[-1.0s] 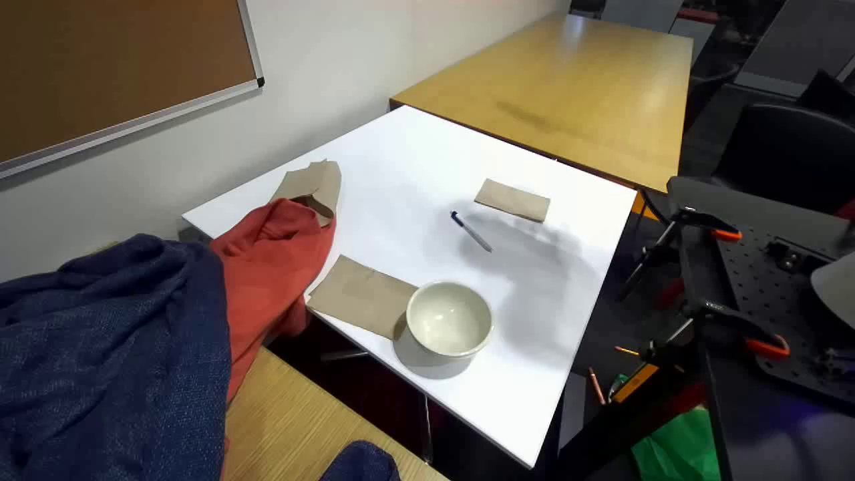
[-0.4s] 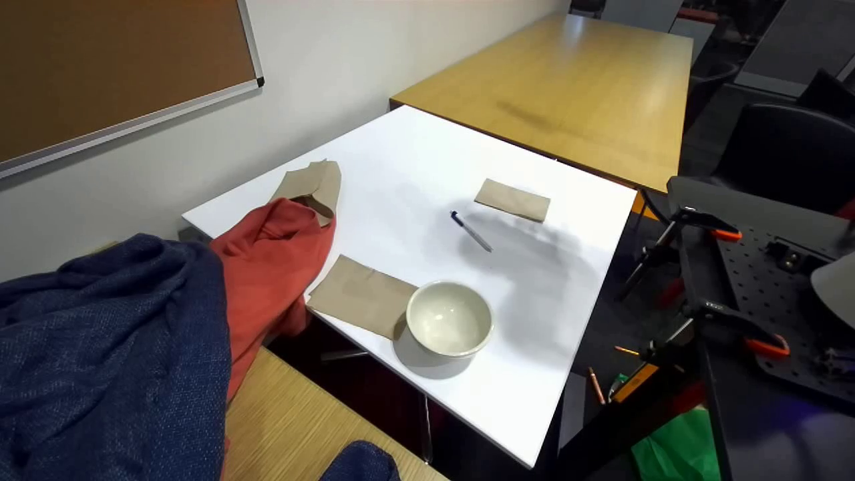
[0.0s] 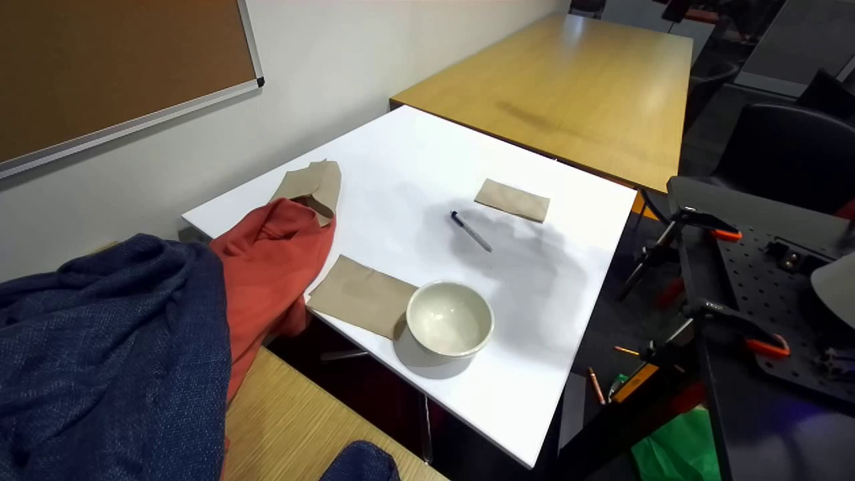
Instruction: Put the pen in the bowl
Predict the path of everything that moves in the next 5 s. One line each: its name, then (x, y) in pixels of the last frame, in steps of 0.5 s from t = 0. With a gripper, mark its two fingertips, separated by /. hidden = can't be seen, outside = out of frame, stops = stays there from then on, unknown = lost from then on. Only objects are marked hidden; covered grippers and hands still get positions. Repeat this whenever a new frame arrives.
gripper: (657, 2)/(669, 19) (602, 61)/(600, 81) (564, 115)/(553, 134) (533, 136)/(515, 154) (533, 139)/(514, 157) (522, 165)/(498, 182) (508, 182)/(481, 199) (498, 197)/(470, 215) (490, 204)/(463, 223) (490, 208)/(463, 227) (487, 218)/(470, 230)

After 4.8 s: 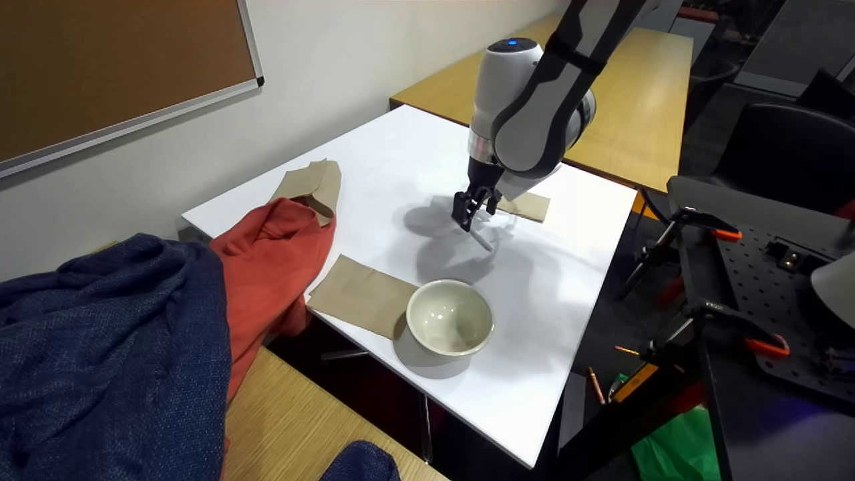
gray pen with black cap: (472, 231) (474, 230) (476, 229) (483, 229) (507, 234) (537, 247) (541, 258) (523, 270) (502, 283) (484, 298) (472, 314)
gripper: (489, 213)/(466, 228) (482, 224)/(475, 229) (479, 226)/(475, 229) (480, 227)/(478, 231) (506, 232)/(506, 237) (535, 247)/(538, 252) (540, 256)/(543, 261) (519, 267)/(523, 273) (498, 283)/(502, 289) (481, 296)/(484, 302) (466, 295)/(475, 311)

